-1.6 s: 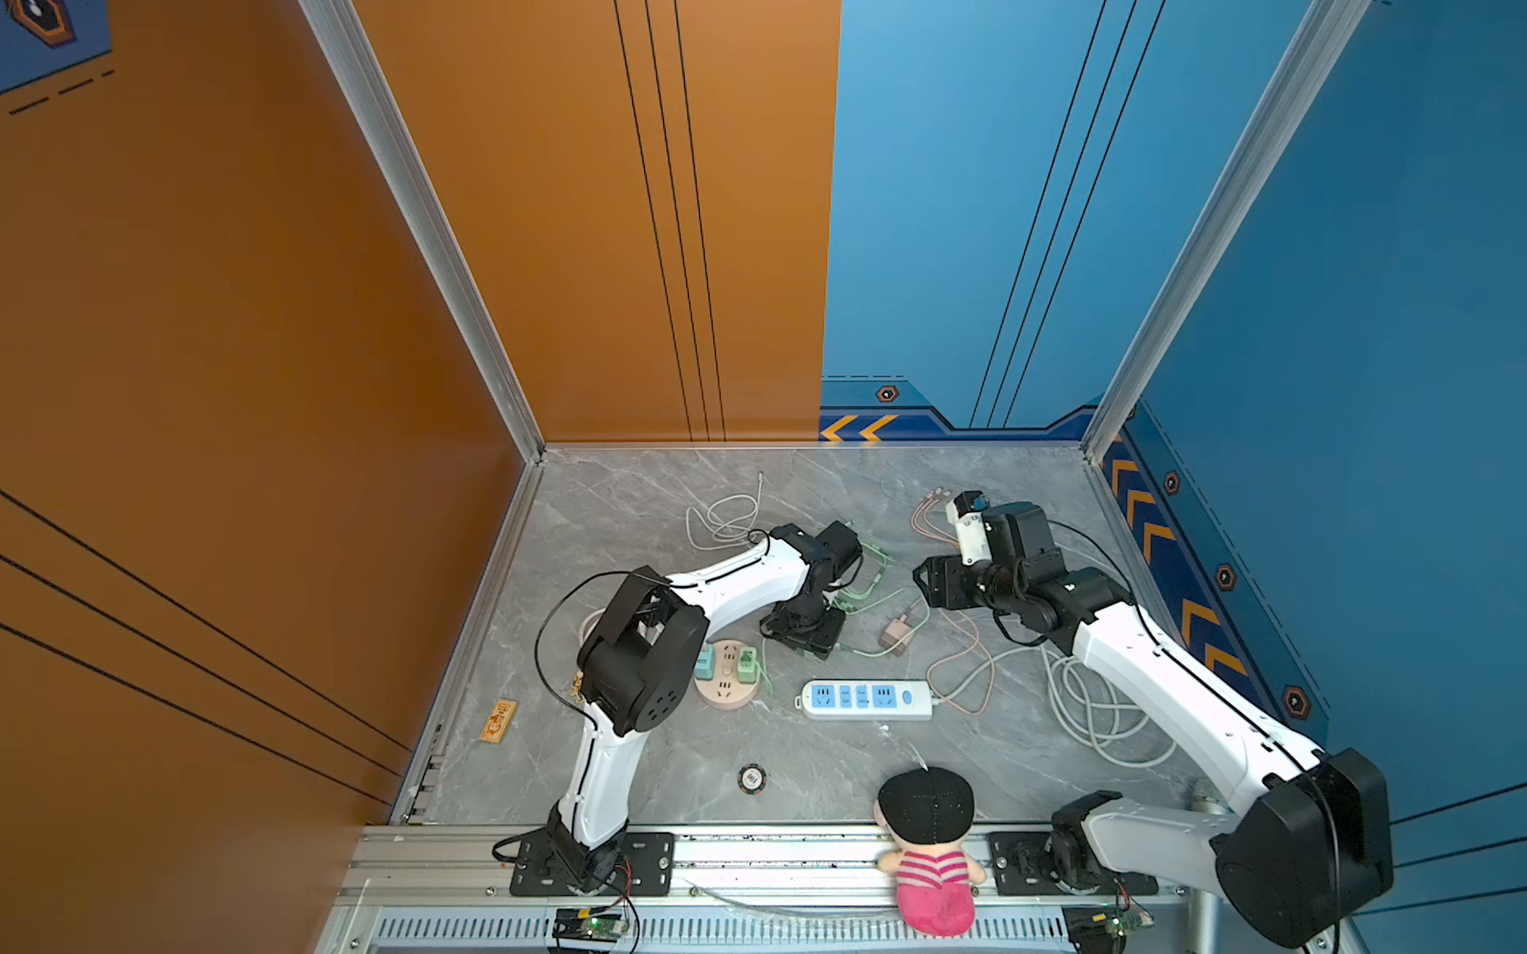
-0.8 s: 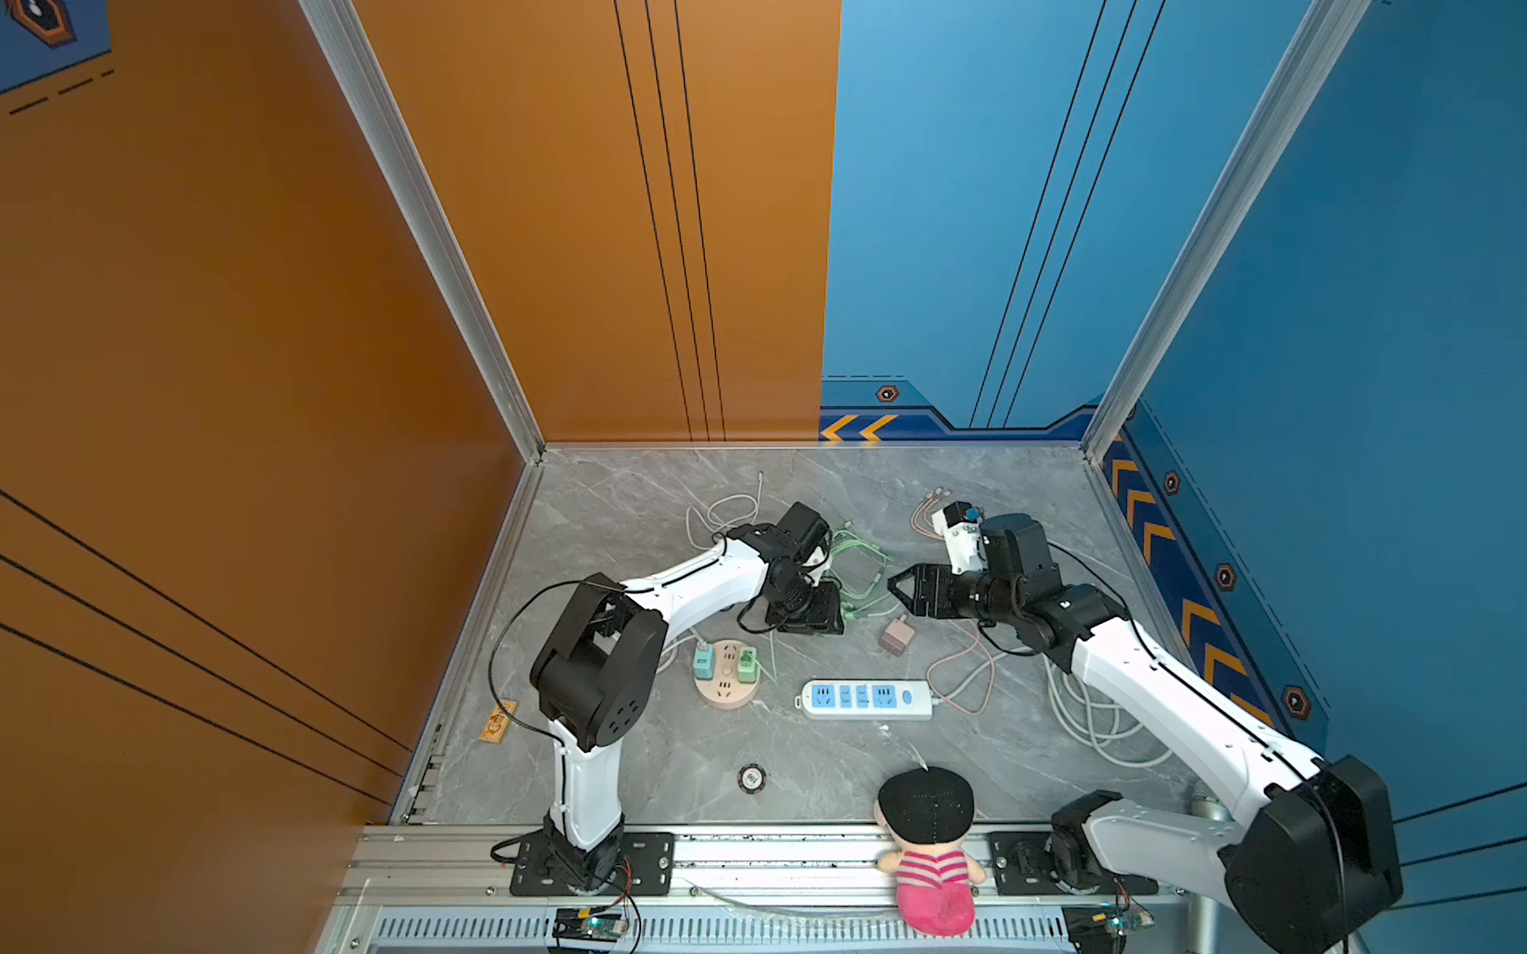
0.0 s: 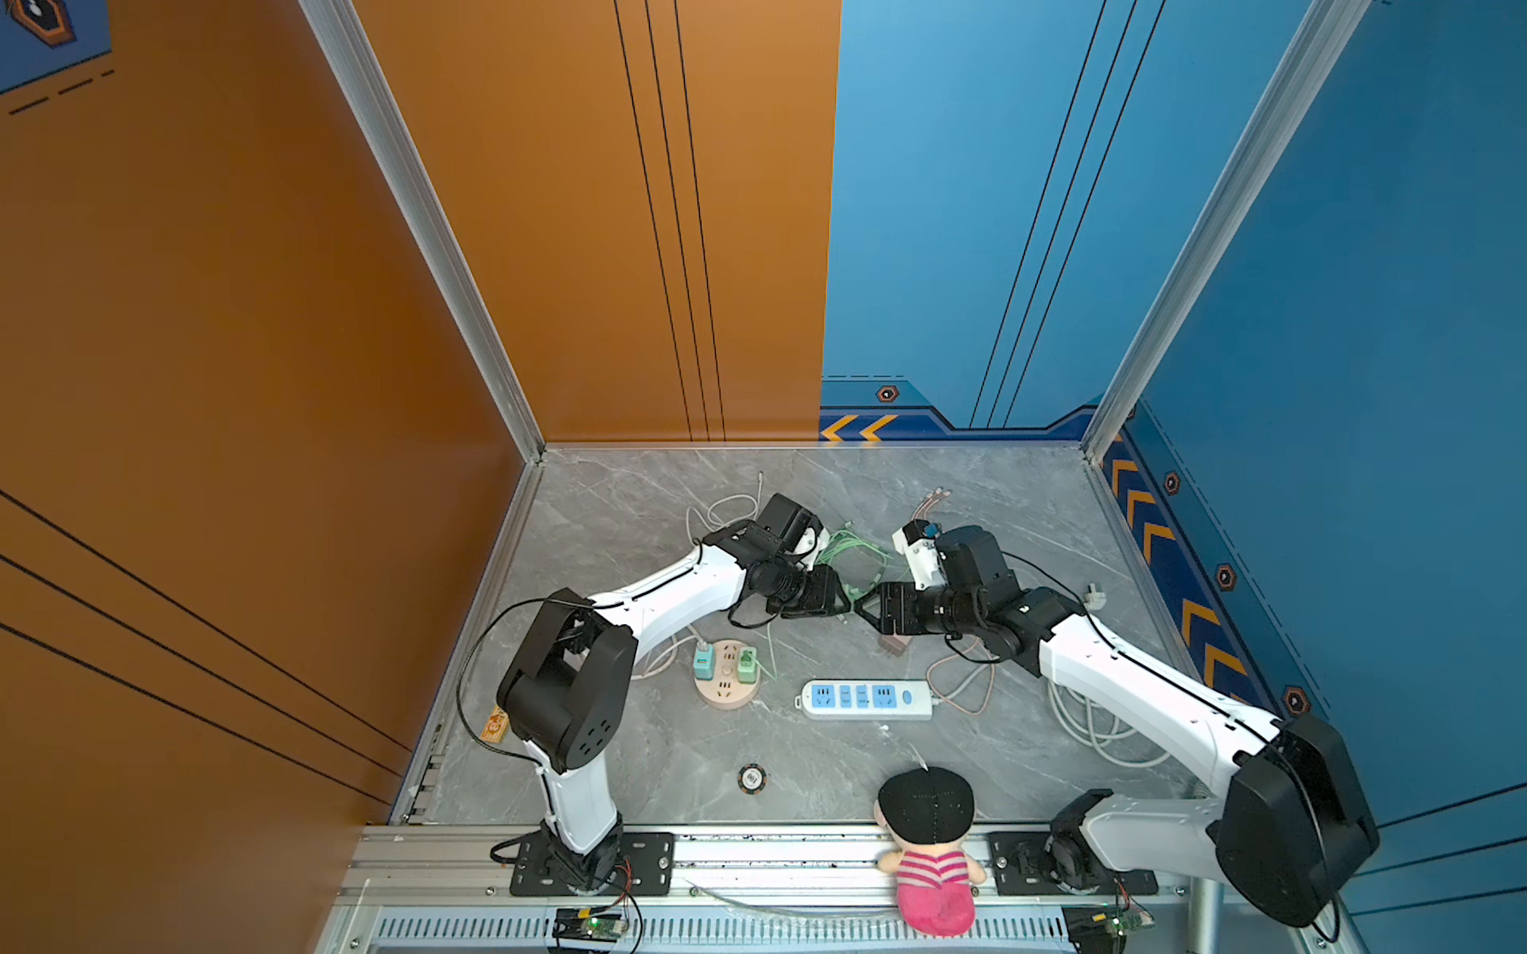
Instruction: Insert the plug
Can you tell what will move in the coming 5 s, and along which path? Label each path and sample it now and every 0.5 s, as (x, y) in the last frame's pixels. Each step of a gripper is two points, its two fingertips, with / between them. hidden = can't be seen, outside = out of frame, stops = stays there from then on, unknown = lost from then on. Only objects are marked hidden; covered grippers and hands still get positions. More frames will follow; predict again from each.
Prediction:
robot's left gripper: (824, 610)/(848, 608) (825, 612)/(848, 611) (826, 612)/(849, 611) (830, 621)/(853, 622) (820, 619)/(844, 621) (814, 624)/(839, 627) (810, 622)/(835, 626) (808, 624)/(833, 628) (816, 634)/(841, 639) (820, 627)/(859, 633) (798, 586)/(837, 607)
robot's right gripper: (856, 607)/(887, 607) (850, 600)/(883, 600) (846, 594)/(877, 596) (841, 594)/(871, 598) (834, 594)/(861, 598) (827, 599)/(851, 603) (824, 600)/(847, 605) (825, 601)/(854, 607) (846, 611)/(879, 618) (864, 625)/(897, 632) (889, 608)/(921, 616)

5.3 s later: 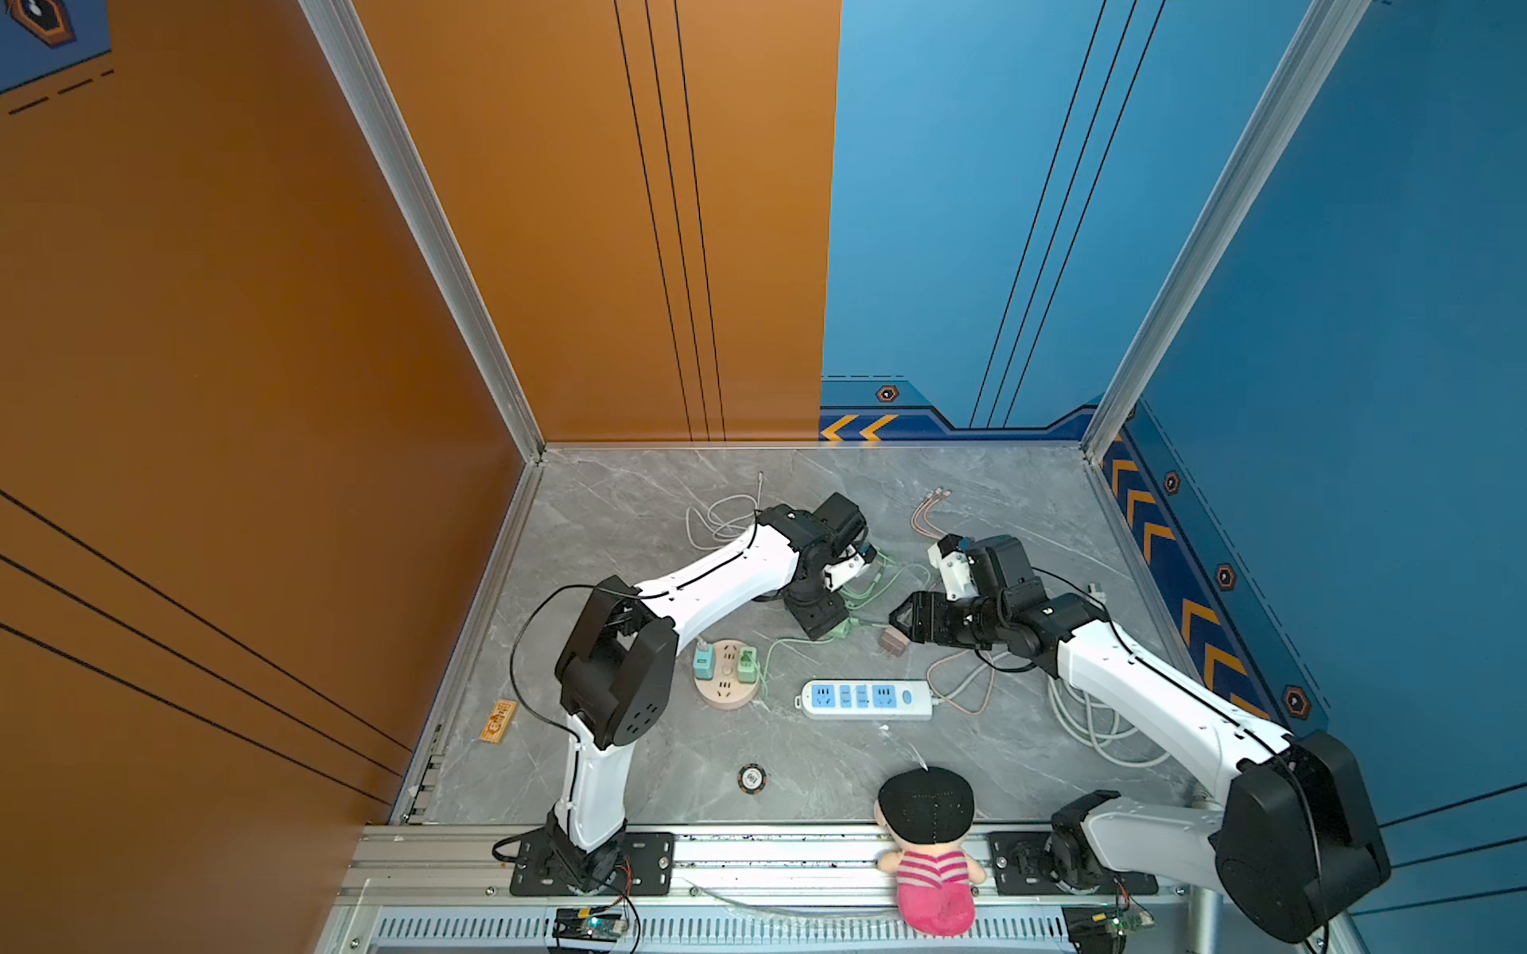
green plug adapter: (837, 630) hidden hidden hidden hidden (830, 627) hidden hidden hidden (857, 601) (865, 600)
robot's left gripper: (798, 593)/(824, 629) (815, 599)/(832, 635) (829, 612)/(841, 643) (830, 612)/(843, 645) (828, 613)/(840, 640) (827, 593)/(841, 620) (822, 605)/(835, 635) (822, 612)/(834, 640) (821, 612)/(831, 632) (840, 590)/(851, 613) (843, 601)/(855, 623)
robot's right gripper: (891, 619)/(923, 624) (903, 640)/(936, 643) (914, 642)/(948, 646) (914, 645)/(948, 651) (914, 645)/(948, 651) (910, 649)/(944, 656) (905, 651)/(939, 656) (905, 651)/(939, 657) (902, 649)/(935, 656) (876, 629)/(904, 635) (868, 620)/(892, 625)

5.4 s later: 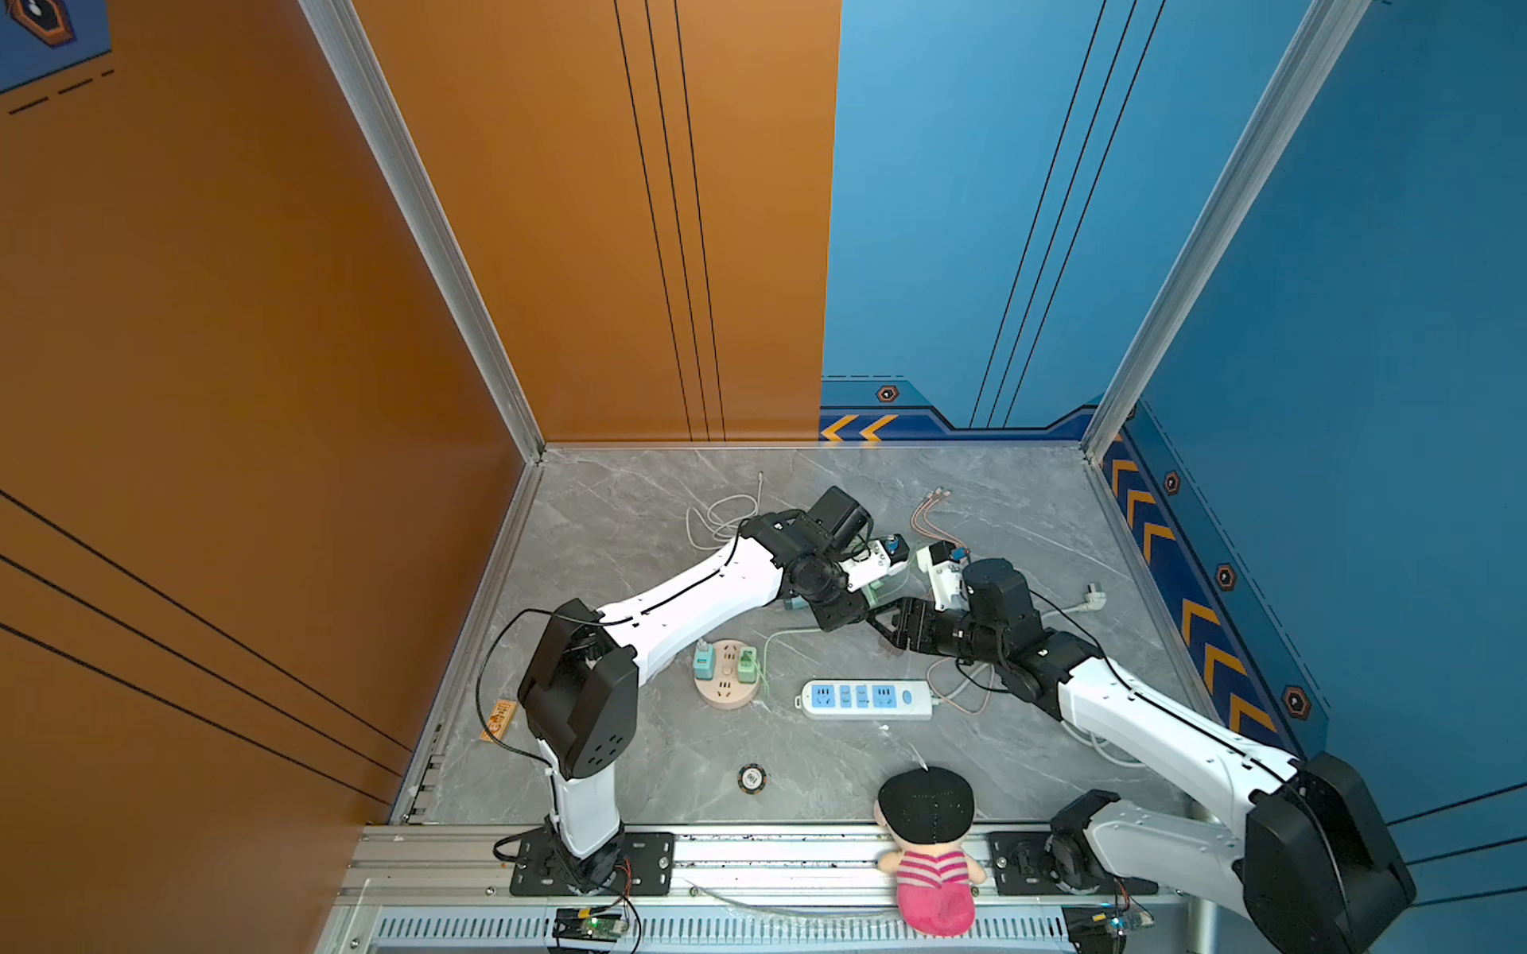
green plug adapter: (871, 599) (876, 608) hidden hidden hidden hidden (896, 619) (902, 622) (898, 628) (883, 636) (860, 647)
robot's left gripper: (849, 596)/(861, 619) (855, 603)/(866, 626) (860, 609)/(872, 632) (861, 608)/(873, 632) (860, 603)/(873, 626) (856, 583)/(877, 618) (783, 543)/(818, 576) (769, 559)/(806, 587) stops
robot's right gripper: (868, 616)/(892, 621) (871, 608)/(891, 612) (870, 608)/(888, 612) (868, 605)/(884, 609) (868, 600)/(878, 603) (876, 601)/(887, 604) (898, 608)/(910, 610) (904, 613)/(917, 612) (898, 617)/(910, 612) (887, 640)/(896, 629) (864, 654)/(873, 643)

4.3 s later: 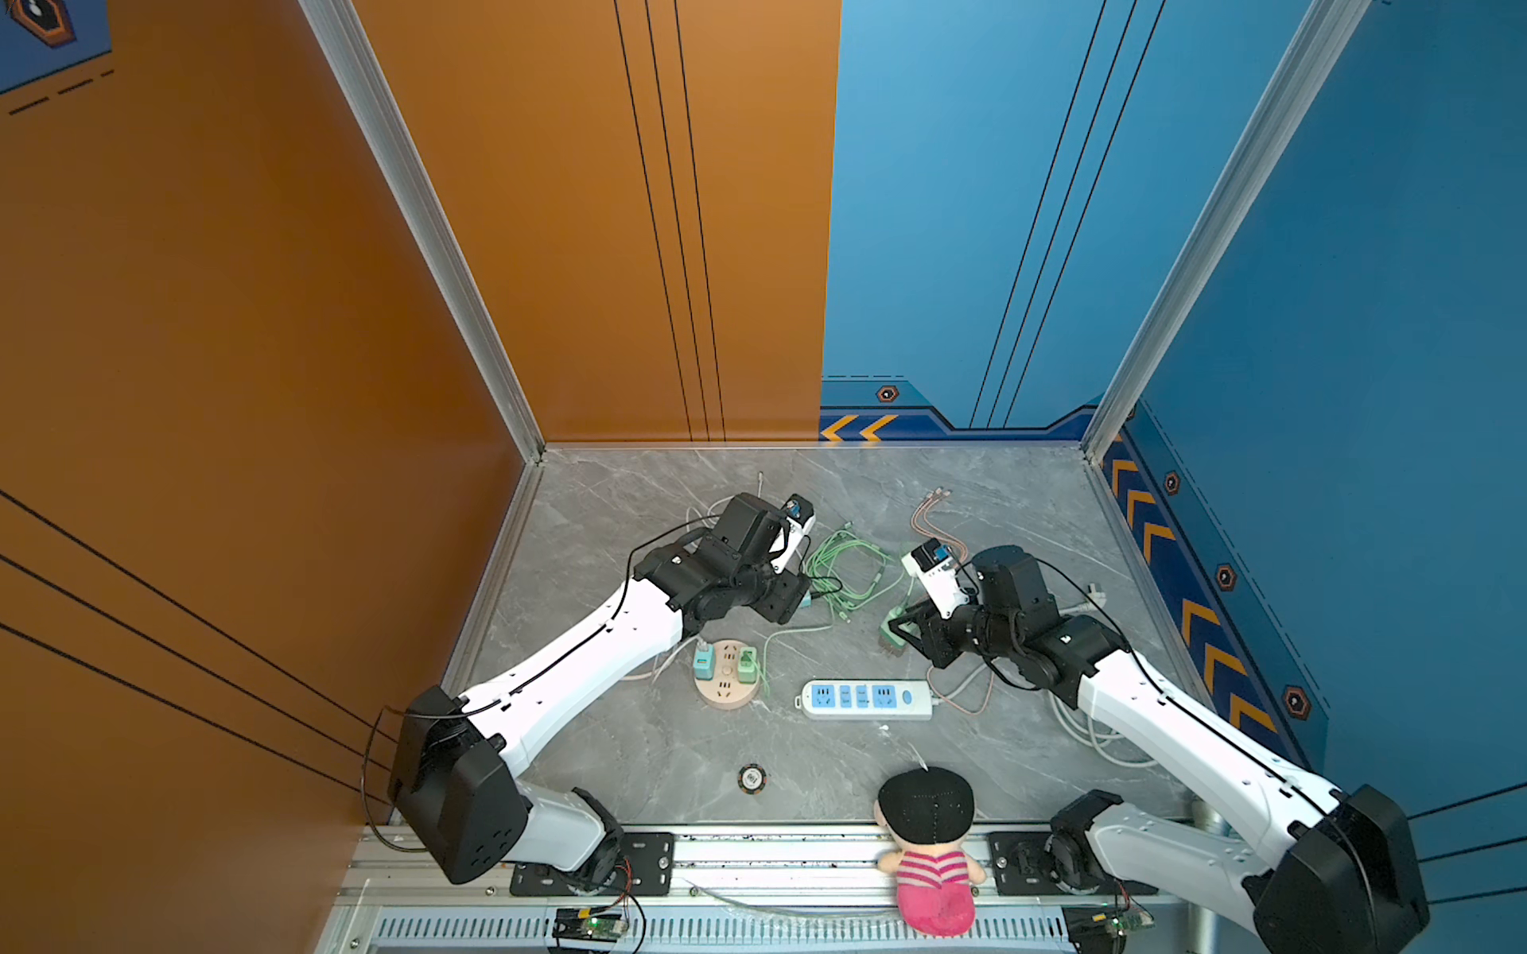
green plug adapter: (892, 632) (869, 643) (847, 654) (831, 667) (824, 676) stops
robot's left gripper: (767, 562)/(804, 589) (767, 561)/(804, 587) (764, 561)/(802, 587) (749, 561)/(787, 585) (728, 554)/(768, 575) stops
robot's right gripper: (891, 625)/(902, 617) (877, 646)/(886, 635) (849, 659)/(856, 647) (821, 668)/(823, 653) (824, 685)/(824, 670) stops

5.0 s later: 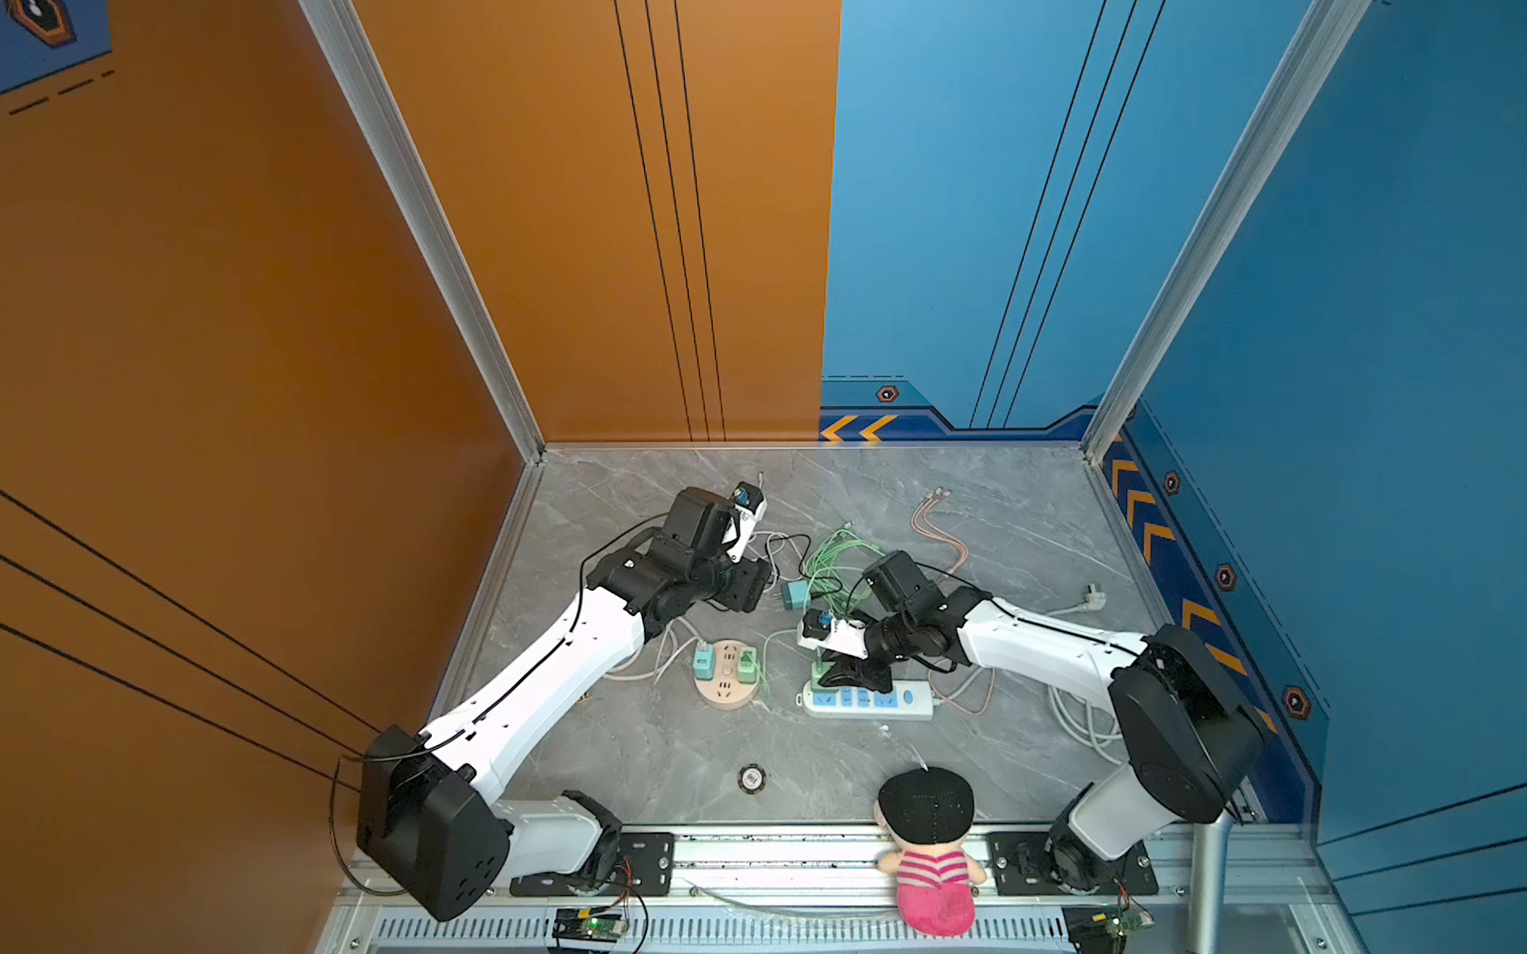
robot's left gripper: (728, 555)/(768, 575) (728, 555)/(768, 575) (729, 556)/(769, 576) (728, 553)/(769, 573) (724, 554)/(767, 574) (738, 560)/(782, 584) (769, 569)/(811, 600) (812, 575)/(851, 610) (855, 586)/(892, 622) (884, 611)/(920, 646) (880, 621)/(915, 652)
robot's right gripper: (822, 681)/(822, 666) (816, 693)/(816, 677) (808, 689)/(809, 672) (819, 698)/(822, 671) (822, 687)/(825, 654) (845, 676)/(858, 642) (897, 620)/(942, 588) (932, 597)/(981, 583) (947, 575)/(996, 576) stops

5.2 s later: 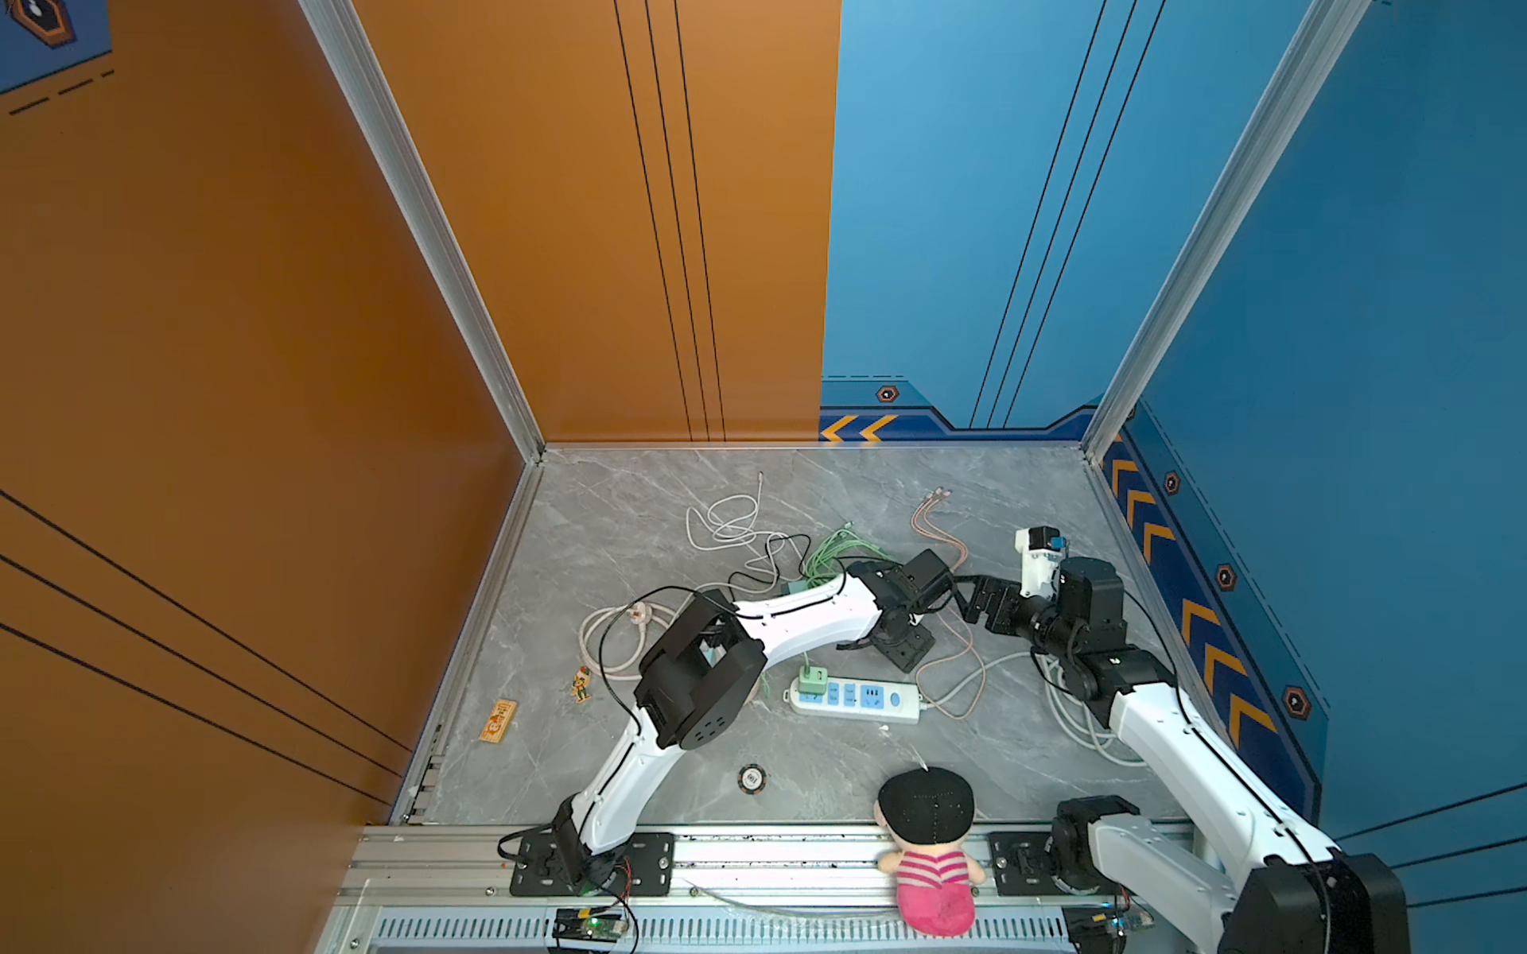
robot's left gripper: (880, 625)/(913, 654) (875, 624)/(903, 646) (877, 631)/(897, 646) (879, 615)/(899, 629) (877, 609)/(898, 623) (877, 596)/(898, 609) (873, 594)/(894, 608) (884, 593)/(903, 608) stops
robot's right gripper: (951, 581)/(994, 589) (950, 580)/(991, 589) (951, 579)/(991, 590) (948, 582)/(987, 595) (949, 580)/(986, 594) (946, 577)/(974, 590) (931, 578)/(954, 586) (910, 585)/(933, 593) (899, 590)/(922, 599) (891, 587)/(909, 595) (890, 589)/(899, 594)

